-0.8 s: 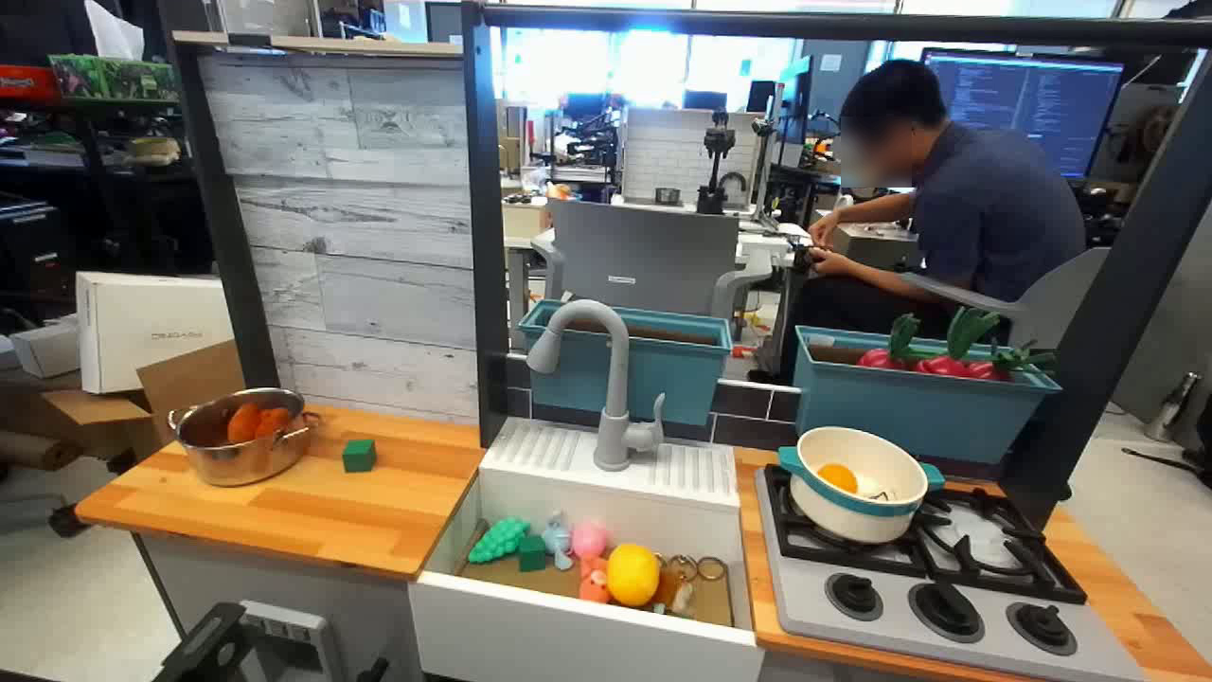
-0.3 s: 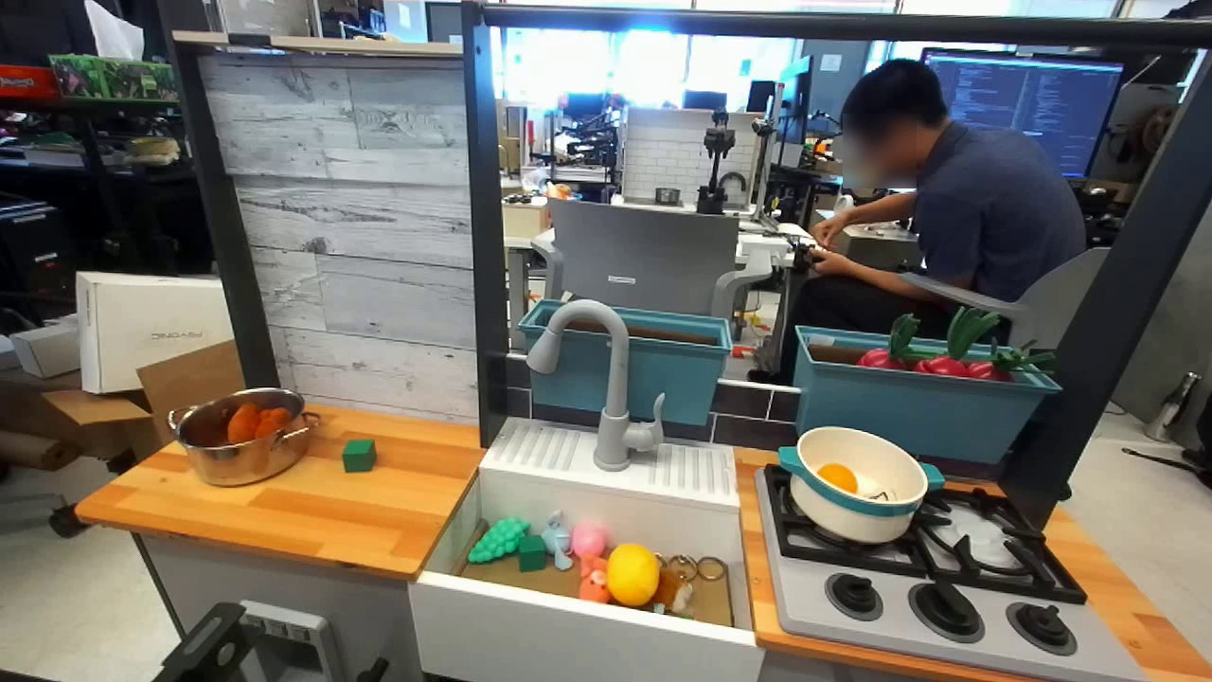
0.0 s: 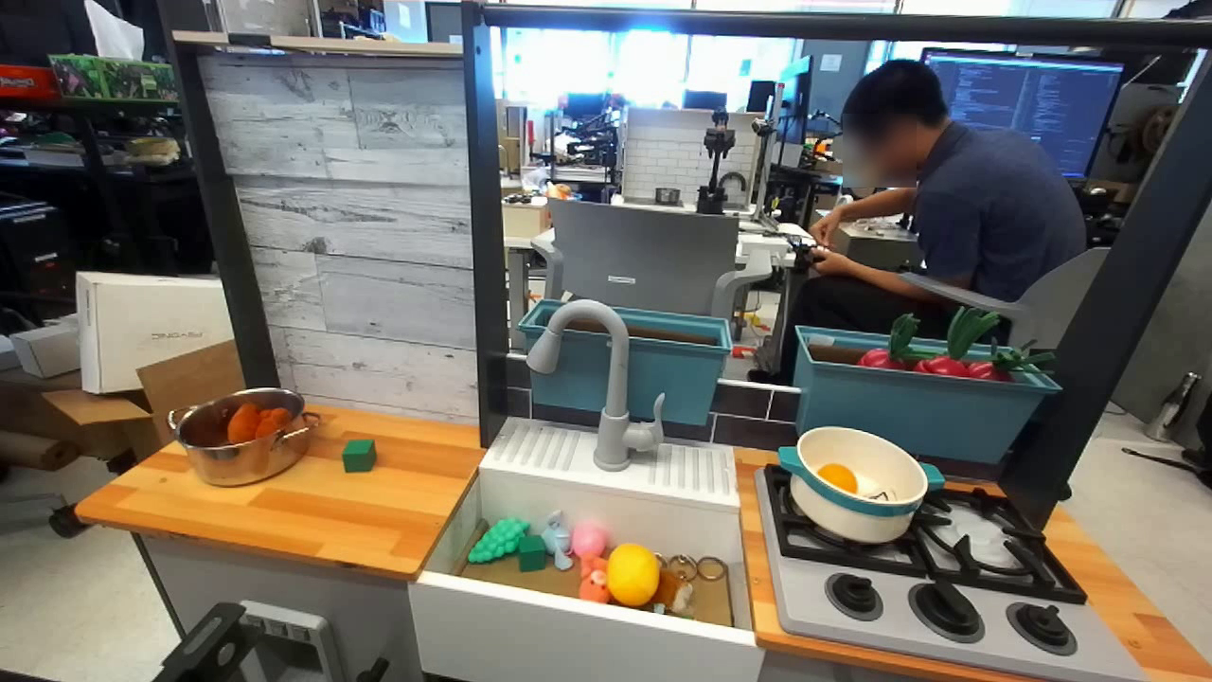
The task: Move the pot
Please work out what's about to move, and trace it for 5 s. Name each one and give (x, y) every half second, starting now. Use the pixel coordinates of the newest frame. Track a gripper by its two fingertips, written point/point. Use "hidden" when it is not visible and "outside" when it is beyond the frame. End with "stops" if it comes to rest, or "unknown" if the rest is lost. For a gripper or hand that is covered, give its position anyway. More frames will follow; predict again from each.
steel pot with toy food: (242, 436) (242, 436) (242, 436) (242, 436) (242, 436) (242, 436) (242, 436) (244, 436) (251, 438) (263, 435) (294, 396)
gripper: outside outside outside (111, 304)/(46, 285) (241, 383)/(189, 369) (283, 415)/(238, 404) (290, 428)/(251, 415) (320, 468)/(283, 454) (324, 480)/(299, 469) (315, 464)/(309, 462) (333, 425)/(330, 424)

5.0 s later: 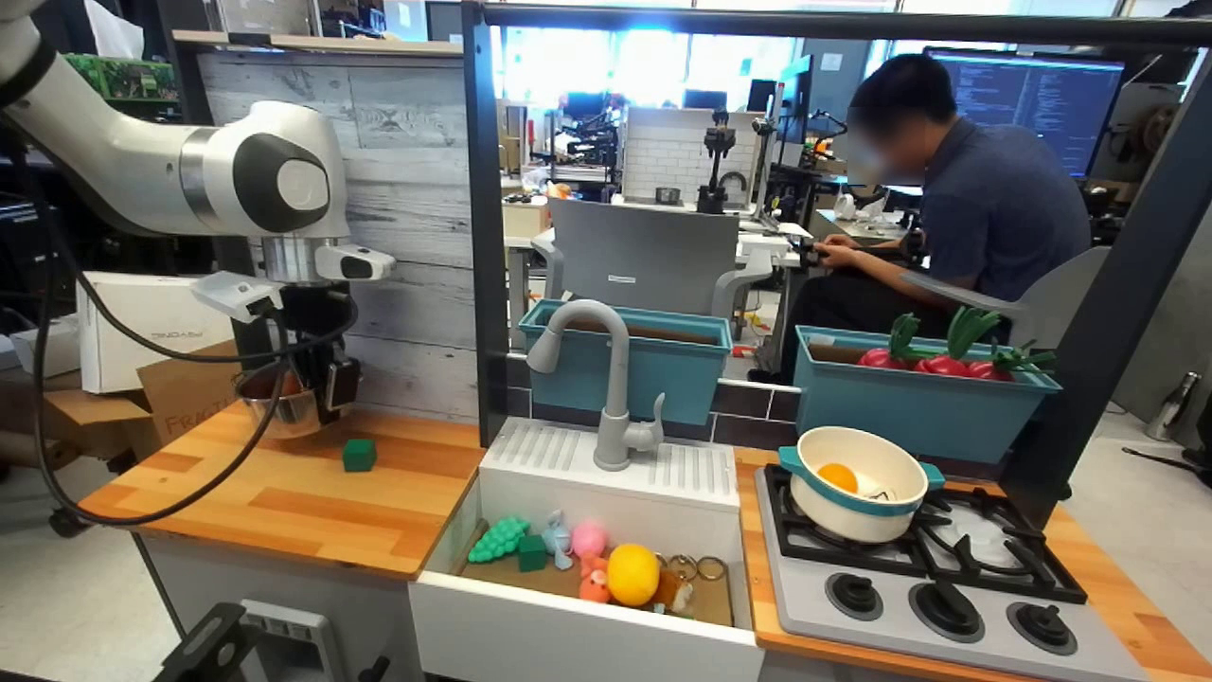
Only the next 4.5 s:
steel pot with toy food: (294, 396) (316, 421) (337, 446) (347, 468) (358, 491) stops
gripper: (333, 425)/(330, 424) (353, 448)/(351, 446) (372, 487)/(369, 484) (375, 508)/(373, 505) (386, 540)/(384, 537) (381, 545)/(379, 542) (379, 538)/(378, 535) (381, 564)/(371, 545) (390, 561)/(371, 525) (390, 561)/(371, 525)

